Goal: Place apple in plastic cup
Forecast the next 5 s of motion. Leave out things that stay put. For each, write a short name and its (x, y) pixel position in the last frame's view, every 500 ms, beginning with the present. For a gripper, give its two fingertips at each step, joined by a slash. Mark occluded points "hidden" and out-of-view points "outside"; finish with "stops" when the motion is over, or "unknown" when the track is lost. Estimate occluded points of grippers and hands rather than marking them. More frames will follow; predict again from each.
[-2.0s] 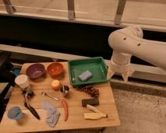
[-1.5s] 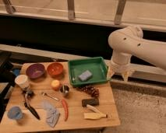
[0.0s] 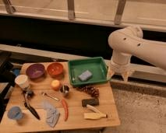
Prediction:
robot's right gripper: (109, 78)/(128, 81) (105, 74)/(123, 77) (92, 68)/(109, 70) (90, 68)/(107, 69) (75, 64)/(91, 66) (71, 64)/(87, 65) (64, 66)/(79, 67) (53, 69)/(68, 70) (50, 71)/(65, 71) (49, 74)/(64, 74) (50, 78)/(64, 79)

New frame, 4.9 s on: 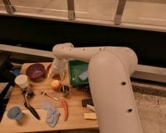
yellow-red apple: (56, 85) (56, 85) (56, 85) (56, 85) (56, 85) (56, 83) (56, 81) (49, 80) (44, 82) (39, 84) (24, 92)
robot's right gripper: (50, 78)/(64, 78) (50, 78)/(63, 79) (50, 80)/(64, 81) (51, 82)/(64, 83) (51, 82)/(64, 83) (54, 84)/(61, 85) (56, 81)/(57, 81) (48, 80)/(49, 80) (46, 80)/(47, 80) (40, 85)/(41, 85) (26, 92)/(28, 91)

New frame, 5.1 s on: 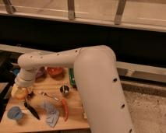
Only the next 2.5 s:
yellow-red apple: (21, 93) (22, 93) (14, 100) (13, 106) (13, 108) (12, 108)
robot's right gripper: (24, 93)/(25, 92) (24, 93)/(25, 93) (16, 100)/(18, 99) (12, 107)/(17, 105) (6, 110)/(24, 104) (3, 111)/(24, 103)

